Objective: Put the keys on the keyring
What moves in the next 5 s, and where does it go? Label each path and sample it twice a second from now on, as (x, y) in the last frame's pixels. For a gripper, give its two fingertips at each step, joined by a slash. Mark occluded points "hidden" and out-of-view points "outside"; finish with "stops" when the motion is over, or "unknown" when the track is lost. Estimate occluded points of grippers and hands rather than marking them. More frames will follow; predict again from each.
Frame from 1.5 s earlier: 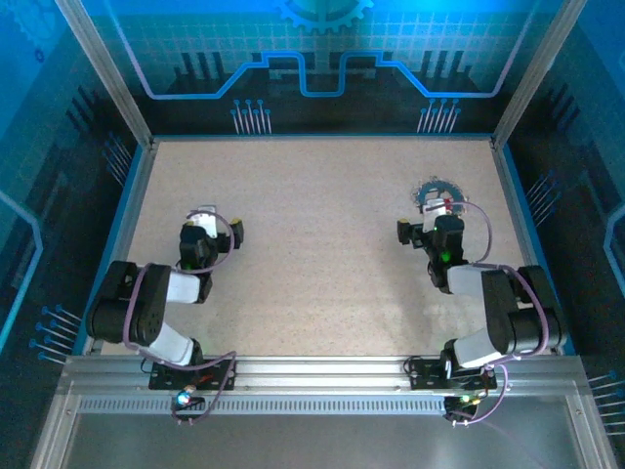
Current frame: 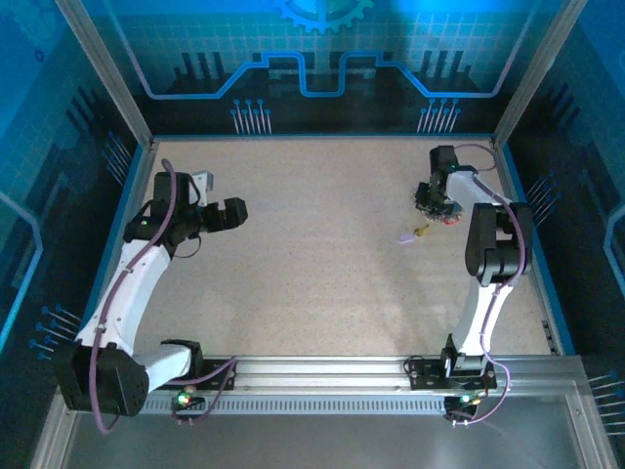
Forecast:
metal keyring disc with tagged keys: (439, 202) (439, 202) (439, 202) (430, 202) (395, 205) (351, 220) (329, 242) stops
robot's right gripper: (422, 207)/(428, 210) (424, 205)/(428, 207) (425, 211)/(427, 211) (420, 211)/(420, 211) (375, 206)/(375, 206) (328, 238)/(328, 238) (330, 261)/(336, 258) (327, 261)/(334, 258) (328, 264)/(335, 261) (334, 261)/(335, 260) (333, 267)/(337, 265)

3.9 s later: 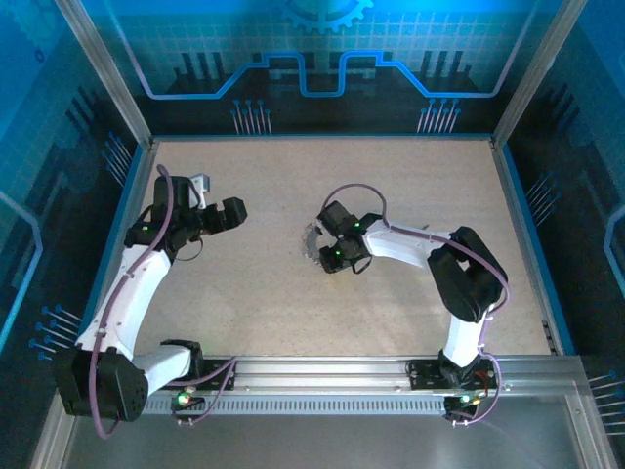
metal keyring disc with tagged keys: (329, 243) (330, 243) (331, 243) (328, 247) (323, 252) (317, 260) (307, 275) (291, 291) (295, 283) (286, 284) (286, 285)
robot's left gripper: (211, 219)/(241, 210) (211, 219)/(241, 210) (211, 219)/(242, 210) (211, 219)/(242, 209) (223, 215)/(250, 210) (248, 212)/(262, 226) (274, 235)/(280, 253) (281, 249)/(284, 264) (282, 260)/(284, 271) (280, 263)/(281, 268) (280, 262)/(281, 267)
robot's right gripper: (328, 265)/(335, 262) (333, 261)/(335, 260) (332, 266)/(336, 265) (337, 264)/(338, 263) (340, 257)/(340, 257) (323, 239)/(324, 238) (308, 236)/(308, 236) (293, 259)/(293, 259) (287, 262)/(287, 262) (285, 266)/(285, 265) (283, 265)/(282, 264)

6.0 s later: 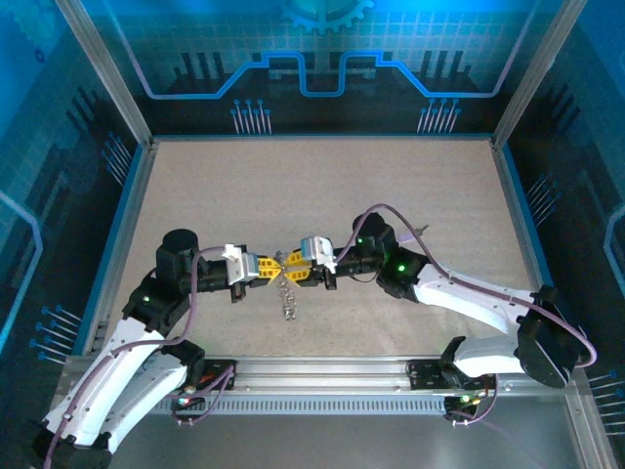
metal keyring disc with tagged keys: (286, 285) (284, 292) (293, 286) (314, 284) (339, 265) (434, 209) (458, 193) (469, 205) (478, 199) (467, 193) (473, 204)
robot's left gripper: (280, 269)/(280, 269) (280, 268)/(280, 269) (279, 251)/(284, 281) (281, 245)/(286, 279) (283, 209)/(297, 232) (334, 213)/(349, 229) (401, 216)/(411, 234) (401, 215)/(417, 227) (390, 227)/(408, 235) (392, 229)/(403, 234) (400, 233)/(407, 237)
robot's right gripper: (286, 275)/(286, 266) (284, 271)/(284, 265) (290, 271)/(290, 271) (317, 268)/(317, 268) (342, 251)/(342, 250) (440, 199)/(440, 199) (483, 186)/(483, 186) (496, 182)/(496, 182) stops

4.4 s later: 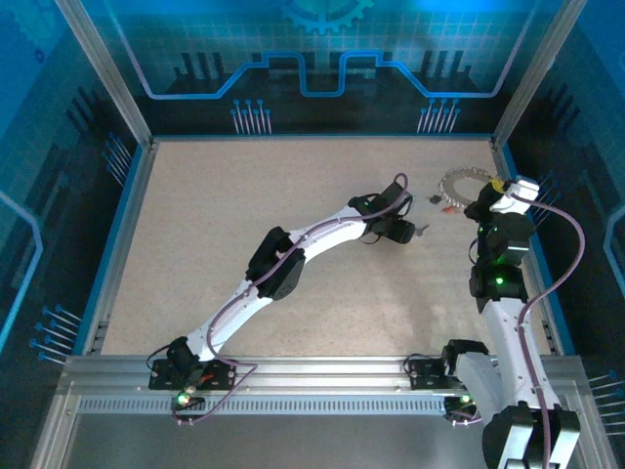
metal keyring disc with tagged keys: (466, 191) (474, 204) (472, 202) (469, 191) (468, 191) (457, 193) (429, 198) (404, 204) (388, 212) (372, 219) (368, 217)
key with purple tag: (413, 234) (413, 234) (413, 234) (413, 234) hidden hidden hidden hidden hidden hidden (316, 284)
robot's left gripper: (391, 228)/(406, 235) (397, 231)/(403, 235) (411, 241)/(415, 245) (418, 239)/(423, 243) (416, 242)/(420, 245) (401, 249)/(405, 252) (357, 270)/(361, 274) (311, 286)/(318, 291) (278, 262)/(297, 275) (278, 269)/(295, 283) (305, 271)/(317, 280)
robot's right gripper: (496, 181)/(496, 181) (497, 181)/(497, 181) (496, 181)/(497, 181) (496, 180)/(496, 181) (495, 180)/(495, 180) (495, 180)/(495, 180) (480, 178)/(481, 178) (399, 191)/(399, 190) (359, 219)/(360, 219) (356, 221)/(356, 221) (385, 183)/(385, 182)

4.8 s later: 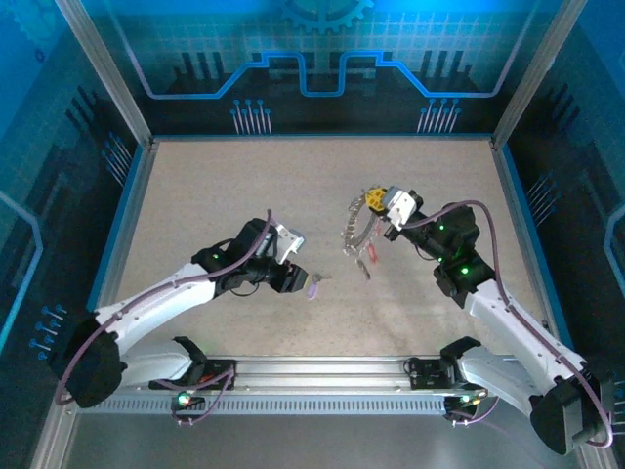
metal keyring disc with tagged keys: (362, 224) (376, 207) (390, 190) (402, 204) (405, 205) (392, 194) (370, 229) (336, 260) (321, 279) (317, 284) (314, 286)
key with purple tag: (316, 284) (316, 284) (316, 284) (316, 284) (316, 284) (315, 284) hidden (299, 264) (300, 264) (308, 270) (310, 273)
robot's left gripper: (294, 270)/(306, 278) (312, 274)/(324, 281) (313, 278)/(322, 283) (312, 277)/(320, 282) (311, 277)/(316, 280) (313, 278)/(313, 278) (306, 250)/(306, 250) (300, 250)/(300, 250) (305, 253)/(305, 253) (308, 265)/(308, 265) (309, 270)/(309, 270)
robot's right gripper: (369, 193)/(369, 193) (408, 175)/(408, 175) (415, 175)/(415, 175) (417, 174)/(417, 174) (417, 174)/(417, 174) (416, 175)/(417, 175) (386, 201)/(387, 201) (343, 244)/(343, 244) (321, 266)/(321, 266) (318, 271)/(318, 271) (316, 272)/(316, 272)

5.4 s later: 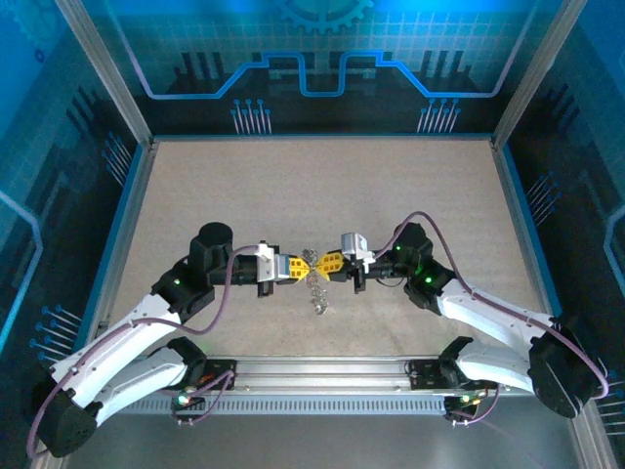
metal keyring disc with tagged keys: (314, 280) (322, 289) (317, 273) (316, 276) (315, 280) (314, 283) (321, 290) (311, 289) (314, 291) stops
robot's left gripper: (309, 270)/(309, 271) (308, 267)/(308, 268) (307, 257)/(310, 275) (306, 259)/(308, 269) (297, 246)/(301, 258) (301, 252)/(305, 268) (302, 255)/(306, 272) (294, 250)/(301, 273) (302, 261)/(306, 278) (309, 265)/(312, 277) (310, 272)/(310, 272)

